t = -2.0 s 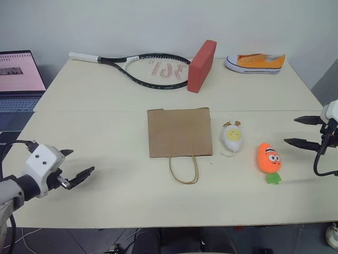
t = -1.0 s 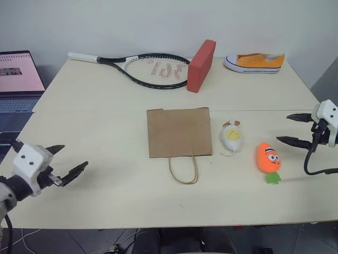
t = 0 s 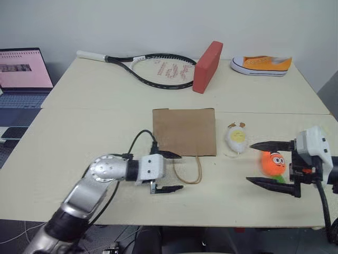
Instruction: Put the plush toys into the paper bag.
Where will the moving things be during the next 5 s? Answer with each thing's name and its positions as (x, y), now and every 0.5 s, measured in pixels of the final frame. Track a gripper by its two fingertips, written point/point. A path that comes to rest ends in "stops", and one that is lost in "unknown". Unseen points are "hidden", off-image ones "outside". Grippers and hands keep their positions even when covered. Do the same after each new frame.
brown paper bag: (184, 133) (184, 133) (185, 133) (185, 129) (186, 126) (187, 123) (184, 116) (180, 115) (180, 119) (182, 119) (184, 121)
left gripper: (182, 157)/(183, 187) (192, 161)/(191, 184) (195, 172)/(195, 175) (197, 141)/(197, 143) (199, 128)/(199, 130) (202, 116)/(201, 118) (197, 86)/(197, 88) (191, 61)/(191, 64) (194, 84)/(194, 87) (200, 95)/(200, 97) (203, 100)/(202, 102)
right gripper: (250, 146)/(246, 178) (242, 155)/(239, 187) (242, 154)/(237, 184) (222, 166)/(221, 169) (208, 153)/(206, 156) (193, 141)/(191, 143) (187, 136)/(185, 138) (187, 137)/(185, 139) (186, 136)/(184, 138) (202, 130)/(198, 134) (240, 135)/(230, 151)

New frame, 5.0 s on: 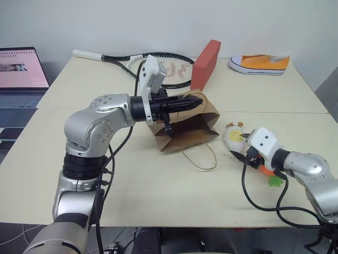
white and yellow egg plush: (235, 139) (234, 138) (243, 138) (212, 133) (193, 127) (187, 124) (190, 127) stops
orange carrot plush: (272, 164) (273, 164) (274, 165) (274, 165) (274, 165) (274, 165) (274, 165) (269, 163) (246, 156) (222, 149) (190, 140)
right gripper: (240, 135)/(230, 151) (239, 139)/(234, 144) (250, 136)/(247, 142) (219, 132)/(216, 138) (200, 124)/(196, 131) (201, 117)/(191, 130) (219, 123)/(210, 149) (270, 149)/(255, 166) (250, 148)/(240, 161) (230, 147)/(225, 155) (198, 139)/(195, 145)

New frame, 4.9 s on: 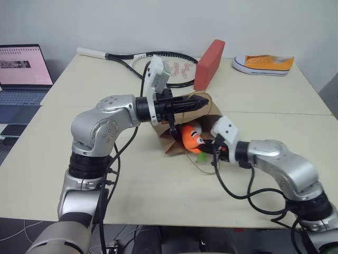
brown paper bag: (187, 123) (187, 122) (188, 123) (188, 125) (188, 125) (188, 125) (187, 124) (194, 119) (199, 121) stops
white and yellow egg plush: (190, 128) (190, 127) (189, 128) (188, 130) (188, 130) (188, 130) (187, 129) (197, 122) (201, 123) (200, 126) hidden
orange carrot plush: (193, 141) (181, 135) (177, 132) (177, 132) (178, 133) (178, 133) (177, 133) (182, 124) (187, 123) stops
left gripper: (209, 100)/(208, 102) (212, 102)/(211, 104) (213, 103)/(212, 105) (212, 103)/(212, 105) (211, 103)/(211, 105) (211, 102)/(210, 104) (209, 100)/(208, 103) (203, 83)/(203, 86) (205, 77)/(207, 83) (187, 76)/(196, 94) (155, 91)/(166, 111)
right gripper: (201, 141)/(198, 147) (187, 131)/(184, 137) (186, 126)/(177, 137) (196, 126)/(178, 145) (210, 136)/(203, 161) (217, 149)/(208, 164) (214, 154)/(211, 159) (227, 123)/(226, 125) (235, 104)/(232, 107) (253, 90)/(241, 96) (271, 90)/(257, 110)

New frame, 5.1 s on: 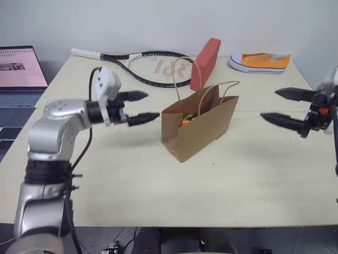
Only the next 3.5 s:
brown paper bag: (198, 123) (202, 123) (202, 123) (203, 123) (204, 124) (205, 126) (209, 134) (215, 143)
left gripper: (148, 95)/(160, 114) (164, 113)/(177, 132) (170, 115)/(182, 135) (178, 120)/(193, 138) (183, 122)/(194, 131) (187, 124)/(189, 126) (189, 128)/(191, 130) (193, 133)/(195, 135)
right gripper: (275, 92)/(260, 114) (240, 119)/(234, 148) (239, 121)/(233, 150) (237, 124)/(232, 153) (236, 123)/(231, 153) (237, 125)/(229, 155) (252, 127)/(242, 157) (270, 131)/(257, 162)

